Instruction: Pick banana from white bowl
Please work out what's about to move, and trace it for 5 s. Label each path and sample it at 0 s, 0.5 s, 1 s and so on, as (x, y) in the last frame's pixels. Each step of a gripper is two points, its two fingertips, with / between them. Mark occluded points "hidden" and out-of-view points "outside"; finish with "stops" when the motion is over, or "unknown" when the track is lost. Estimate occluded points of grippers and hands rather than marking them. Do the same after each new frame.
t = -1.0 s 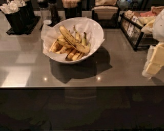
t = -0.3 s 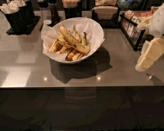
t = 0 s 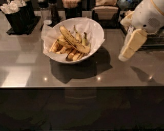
robot gripper with yellow fingers: (122, 59)/(122, 23) (111, 53)/(111, 20) (105, 51)/(107, 19) (91, 50)/(99, 23) (81, 49)/(90, 25) (79, 50)/(89, 27) (78, 49)/(86, 30) (78, 46)/(82, 35) (76, 48)/(79, 38) (75, 50)/(79, 40) (76, 50)/(80, 41)

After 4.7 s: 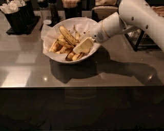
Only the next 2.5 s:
long spotted yellow banana: (74, 41) (74, 41) (78, 41) (83, 38) (84, 35) (82, 33)
white paper-lined bowl of bananas: (73, 41) (73, 41) (75, 42) (79, 42) (81, 42) (81, 42)
robot gripper with yellow fingers: (75, 51)/(79, 40) (77, 49)/(80, 41) (81, 49)/(84, 42) (86, 46)/(89, 39) (86, 41)/(89, 34) (84, 37)/(87, 30)

